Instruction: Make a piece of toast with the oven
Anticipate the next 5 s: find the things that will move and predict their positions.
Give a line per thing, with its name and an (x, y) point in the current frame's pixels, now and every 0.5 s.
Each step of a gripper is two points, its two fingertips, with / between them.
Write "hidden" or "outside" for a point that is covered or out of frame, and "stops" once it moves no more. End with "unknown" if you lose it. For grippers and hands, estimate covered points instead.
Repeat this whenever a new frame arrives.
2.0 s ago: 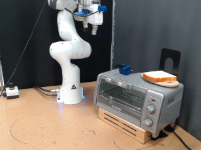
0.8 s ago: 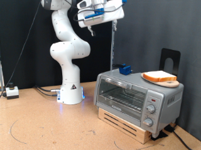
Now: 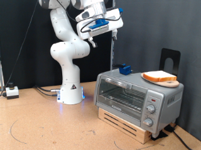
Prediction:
glass oven door with handle: (120, 97) (120, 97) (120, 97) (120, 97) (120, 97) (120, 97) (120, 97) (119, 98) (117, 100) (113, 104) (110, 108)
gripper: (97, 46)/(113, 40) (97, 49)/(111, 40) (97, 55)/(110, 47) (97, 59)/(109, 49) (96, 73)/(108, 65) (97, 82)/(108, 75) (98, 86)/(110, 78) (96, 87)/(109, 79) (91, 90)/(104, 83) (81, 96)/(97, 90) (73, 104)/(90, 99)

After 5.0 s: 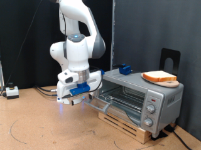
glass oven door with handle: (110, 108) (108, 112) (106, 115) (105, 119) (105, 123) (104, 125) stops
gripper: (73, 104)/(90, 99) (72, 111)/(89, 105) (72, 121)/(90, 115) (71, 128)/(89, 122) (68, 134)/(86, 129) (59, 134)/(78, 129) (62, 127)/(80, 120) (73, 111)/(87, 99) (75, 95)/(87, 81) (81, 87)/(92, 72) (100, 71)/(101, 55)

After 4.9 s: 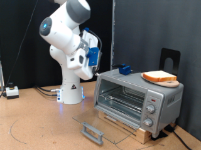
gripper: (97, 73)/(100, 57) (106, 66)/(104, 51) (118, 57)/(108, 48) (123, 52)/(112, 44) (126, 50)/(113, 46) (121, 52)/(110, 48) (121, 56)/(111, 52) (126, 66)/(115, 61) (129, 70)/(119, 66) (131, 72)/(120, 68) (130, 72)/(121, 69)

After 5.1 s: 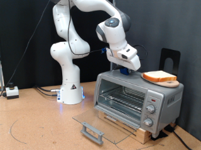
fork with blue grip block: (125, 69) (125, 66) (123, 62) (117, 62) (110, 67) (106, 70) (95, 74) (106, 74) (112, 75) (119, 75) (124, 75)
gripper: (128, 72)/(122, 69) (129, 70)/(123, 68) (126, 61)/(120, 59) (123, 65)/(117, 64) (114, 69)/(108, 68) (108, 73)/(104, 73) (96, 77)/(93, 76) (106, 77)/(103, 75) (118, 75)/(114, 74) (121, 77)/(118, 75) (125, 76)/(121, 74)

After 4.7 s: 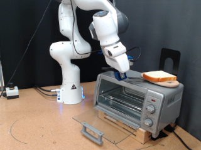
fork with blue grip block: (122, 75) (125, 74) (128, 73) (135, 76) (141, 76) (146, 76) (147, 75) (144, 73) (133, 73) (118, 75) (104, 75)
slice of bread: (160, 76) (160, 76) (161, 76) (162, 76) (164, 76) (168, 76) (170, 74) (167, 71) (157, 70) (142, 70) (128, 70)
gripper: (122, 77)/(118, 75) (126, 75)/(123, 73) (128, 76)/(125, 74) (135, 77)/(131, 75) (142, 78)/(139, 76) (147, 78)/(144, 77) (148, 77)/(145, 76) (144, 75)/(141, 74) (136, 77)/(133, 75) (120, 77)/(116, 75) (100, 78)/(97, 76)

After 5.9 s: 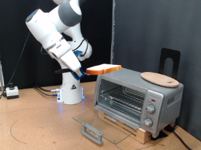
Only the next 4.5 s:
fork with blue grip block: (80, 73) (75, 81) (76, 90) (84, 94) (94, 91) (100, 85) (97, 86) (94, 90) stops
slice of bread: (104, 69) (98, 77) (97, 87) (104, 92) (111, 91) (116, 88) (114, 91) (112, 95) (113, 96) (115, 96)
gripper: (80, 76)/(77, 74) (75, 83)/(71, 81) (75, 92)/(71, 90) (83, 97)/(79, 94) (98, 94)/(93, 91) (102, 85)/(96, 82) (98, 87)/(93, 84) (95, 93)/(90, 90) (91, 94)/(86, 91) (94, 93)/(88, 90)

